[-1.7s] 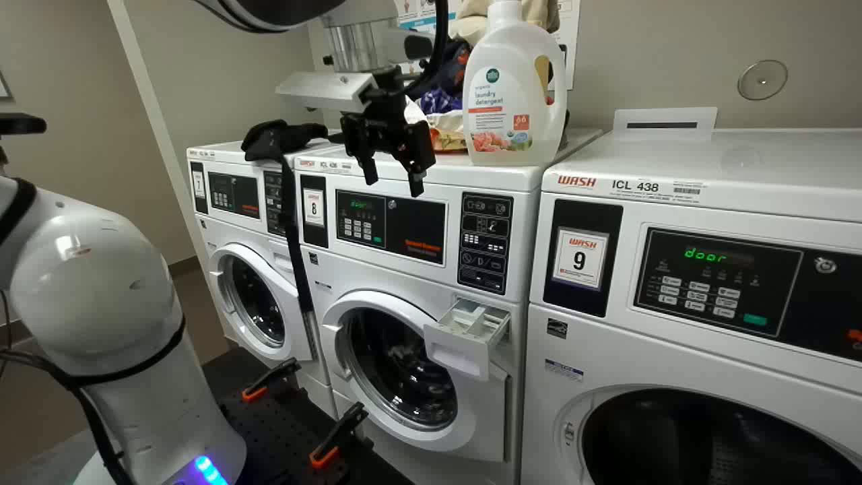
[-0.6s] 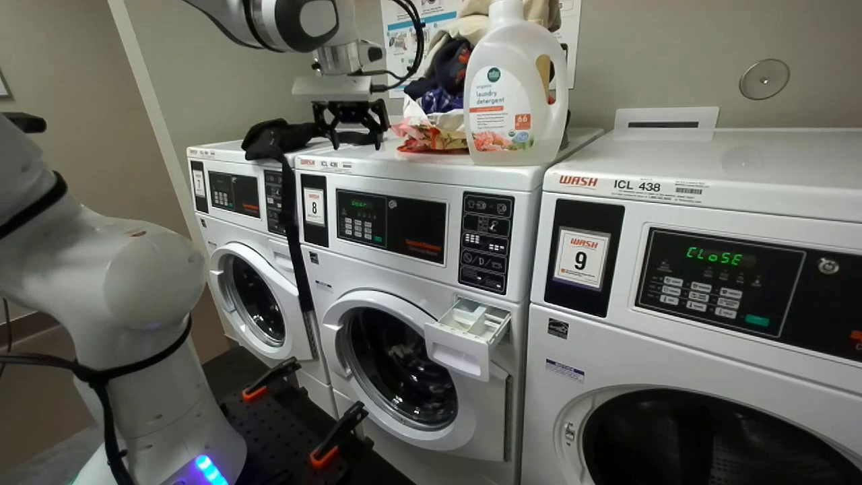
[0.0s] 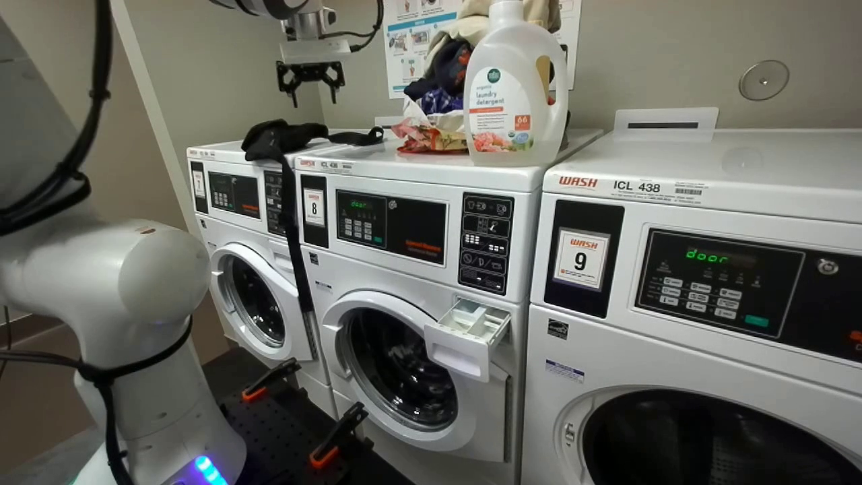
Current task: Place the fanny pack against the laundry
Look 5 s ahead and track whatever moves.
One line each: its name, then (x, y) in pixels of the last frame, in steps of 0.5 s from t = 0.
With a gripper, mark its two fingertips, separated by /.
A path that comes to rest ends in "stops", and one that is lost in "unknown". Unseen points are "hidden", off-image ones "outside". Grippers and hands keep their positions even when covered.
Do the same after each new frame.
black fanny pack: (285, 144) (285, 144) (285, 144) (285, 144) (285, 144) (285, 145) (283, 144) (289, 144) (300, 142) (310, 140) (310, 140)
gripper: (331, 101)/(297, 105) (287, 110)/(257, 113) (262, 126)/(236, 131) (275, 124)/(251, 132) (279, 132)/(256, 141) (281, 137)/(262, 146) (277, 135)/(266, 141) (283, 135)/(273, 138) (353, 123)/(342, 127) (390, 114)/(373, 121) (354, 118)/(327, 121)

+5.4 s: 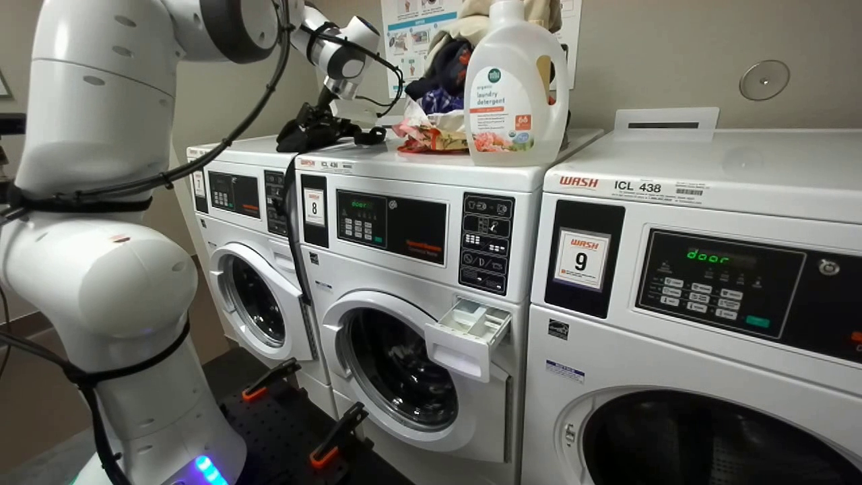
black fanny pack: (310, 140) (308, 140) (307, 140) (312, 138) (328, 135) (344, 132) (359, 132) (370, 134) (382, 136) stops
gripper: (329, 140)/(304, 138) (314, 143)/(290, 140) (306, 145)/(295, 143) (309, 144)/(304, 143) (347, 134)/(343, 133) (377, 112)/(372, 112) (375, 96)/(371, 98) (398, 82)/(394, 86) (416, 68)/(406, 80) (415, 63)/(391, 87) (394, 43)/(365, 61)

